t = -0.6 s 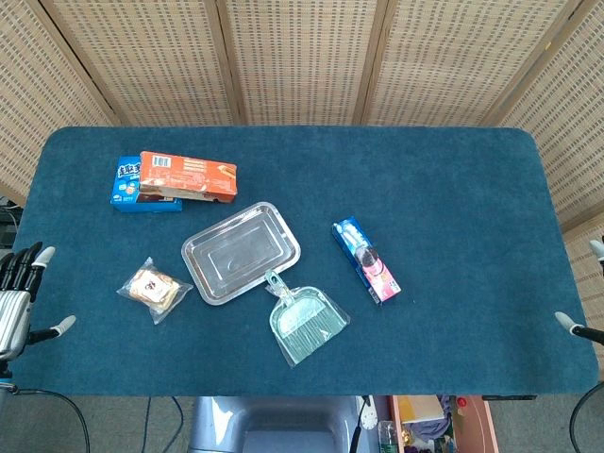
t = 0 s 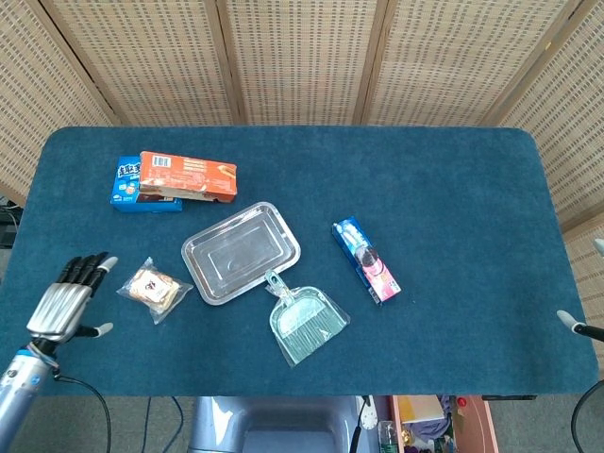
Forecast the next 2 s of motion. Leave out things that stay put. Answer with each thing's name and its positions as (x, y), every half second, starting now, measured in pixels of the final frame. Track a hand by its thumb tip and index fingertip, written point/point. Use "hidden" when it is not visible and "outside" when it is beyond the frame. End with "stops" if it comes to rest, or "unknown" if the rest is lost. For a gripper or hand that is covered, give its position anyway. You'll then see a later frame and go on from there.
pastry in clear wrapper: (155, 290) (155, 290) (169, 272) (223, 252) (235, 253)
left hand: (111, 326)/(116, 259) (148, 310)/(160, 262) (163, 290)/(166, 250) (212, 270)/(220, 227) (227, 272)/(239, 210)

